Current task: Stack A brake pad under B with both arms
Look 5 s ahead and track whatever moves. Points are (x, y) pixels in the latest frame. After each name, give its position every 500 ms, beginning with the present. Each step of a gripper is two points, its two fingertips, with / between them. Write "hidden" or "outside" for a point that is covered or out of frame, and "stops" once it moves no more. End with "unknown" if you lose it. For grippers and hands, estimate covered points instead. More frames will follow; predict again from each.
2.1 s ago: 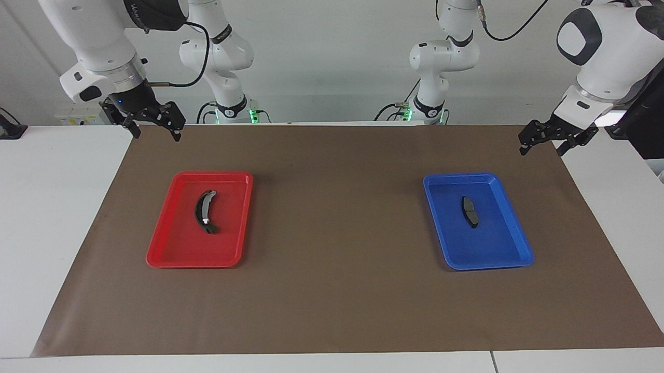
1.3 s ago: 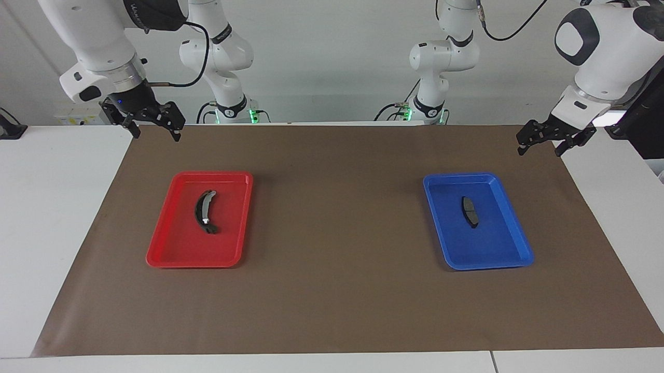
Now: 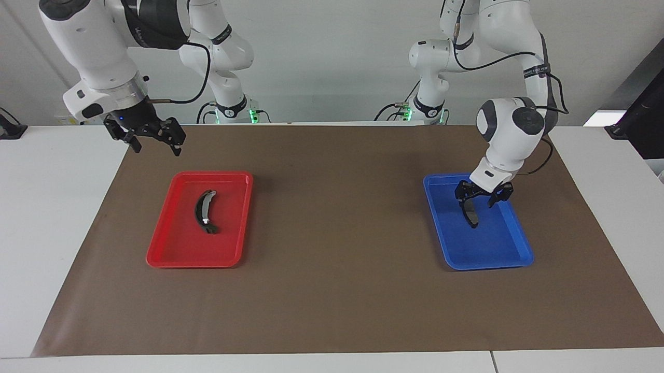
curved brake shoe with grey rib: (205, 211) (205, 211) (205, 211) (205, 211) (206, 211) (207, 211) (217, 209) (271, 207) (320, 215) (341, 216) (354, 216)
small dark brake pad: (470, 211) (470, 211) (470, 211) (433, 210) (380, 209) (358, 218) stops
robot's left gripper: (463, 205)/(490, 206) (460, 209)/(480, 209) (465, 209)/(477, 209) (424, 204)/(436, 205) (374, 206)/(386, 207) (349, 214)/(364, 216) (362, 210)/(390, 212) (434, 189)/(465, 190) (489, 157)/(524, 160) (502, 147)/(538, 151) (505, 147)/(540, 150)
robot's right gripper: (140, 152)/(177, 155) (165, 210)/(199, 210) (184, 214)/(214, 211) (187, 213)/(214, 210) (190, 212)/(215, 209) (196, 213)/(209, 212) (207, 207)/(220, 206) (267, 202)/(280, 204) (316, 210)/(329, 212) (339, 215)/(351, 217) (343, 213)/(355, 215)

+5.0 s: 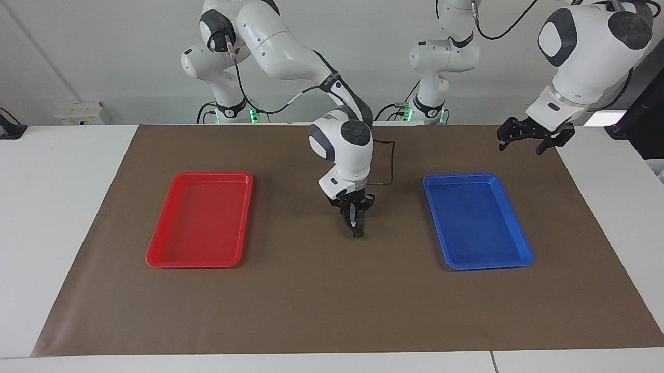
robot's left gripper: (505, 147)/(540, 150) (514, 143)/(549, 145) stops
robot's right gripper: (343, 213)/(355, 215) (342, 213)/(355, 215) (343, 213)/(356, 215) (344, 214)/(356, 215) (342, 213)/(361, 215) (322, 211)/(351, 215) (223, 204)/(257, 211) (156, 174)/(192, 182) (139, 139)/(174, 146) (145, 133)/(182, 136) (141, 134)/(179, 135)

